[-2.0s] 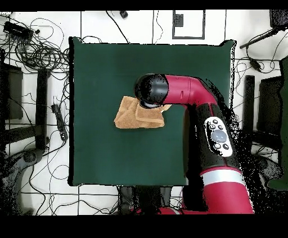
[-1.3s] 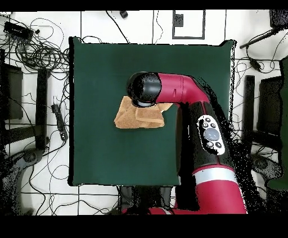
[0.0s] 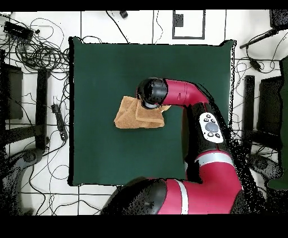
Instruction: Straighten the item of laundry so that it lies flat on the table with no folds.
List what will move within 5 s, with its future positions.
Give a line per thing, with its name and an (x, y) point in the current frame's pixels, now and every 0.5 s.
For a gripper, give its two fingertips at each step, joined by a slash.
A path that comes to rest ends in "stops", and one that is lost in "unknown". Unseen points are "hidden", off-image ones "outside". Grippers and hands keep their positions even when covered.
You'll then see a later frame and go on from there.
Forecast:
tan towel: (142, 112) (142, 112) (142, 112) (142, 112) (142, 112) (142, 112) (142, 112) (142, 112) (146, 110) (160, 105) (167, 103)
gripper: (143, 94)/(152, 95) (142, 96)/(150, 96) (142, 95)/(151, 96) (142, 95)/(151, 96) (142, 95)/(151, 96) (143, 95)/(151, 96) (147, 96)/(147, 96) (148, 95)/(148, 95) (162, 97)/(162, 97) (193, 99)/(193, 99) (200, 100)/(200, 100)

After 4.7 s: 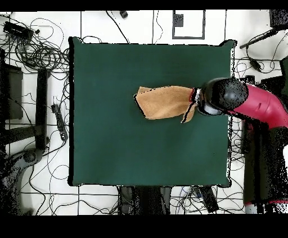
tan towel: (166, 103) (167, 104) (167, 105) (167, 106) (167, 107) (167, 108) stops
gripper: (199, 99)/(199, 99) (199, 101)/(199, 101) (197, 103)/(197, 103) (197, 105)/(197, 105) (195, 108)/(195, 108) (193, 110)/(193, 110) (193, 110)/(193, 110) (194, 109)/(194, 109) (193, 110)/(193, 110) stops

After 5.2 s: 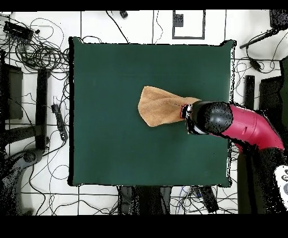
tan towel: (169, 109) (169, 109) (169, 109) (169, 109) (169, 109) (170, 109) (174, 97) stops
gripper: (192, 112)/(192, 112) (193, 113)/(193, 113) (193, 113)/(193, 113) (193, 113)/(193, 113) (193, 113)/(193, 113) (192, 112)/(196, 113) (192, 112)/(202, 115) stops

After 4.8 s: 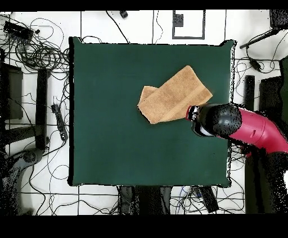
gripper: (193, 113)/(203, 115) (193, 113)/(203, 115) (193, 113)/(203, 115) (193, 113)/(203, 115) (193, 113)/(203, 115) (197, 114)/(206, 117) (202, 115)/(211, 118) stops

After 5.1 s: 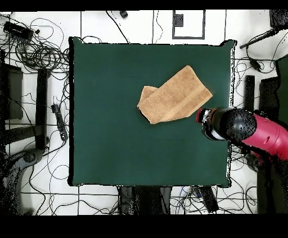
gripper: (202, 115)/(212, 119) (202, 115)/(212, 119) (202, 116)/(212, 119) (202, 116)/(212, 120) (202, 117)/(212, 120) (202, 117)/(212, 120) (202, 117)/(212, 120) (202, 117)/(212, 120) (202, 117)/(211, 121) (192, 125)/(200, 127) (188, 128)/(196, 130)

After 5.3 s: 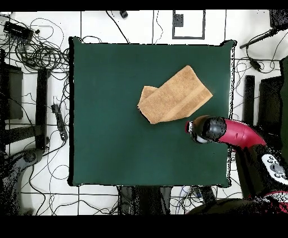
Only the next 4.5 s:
gripper: (188, 128)/(196, 130) (189, 128)/(197, 130) (204, 128)/(213, 131) (214, 125)/(224, 128) (214, 123)/(224, 126) (214, 123)/(224, 126) (214, 122)/(223, 125) (216, 111)/(226, 114) (218, 101)/(228, 104) (219, 100)/(229, 103)

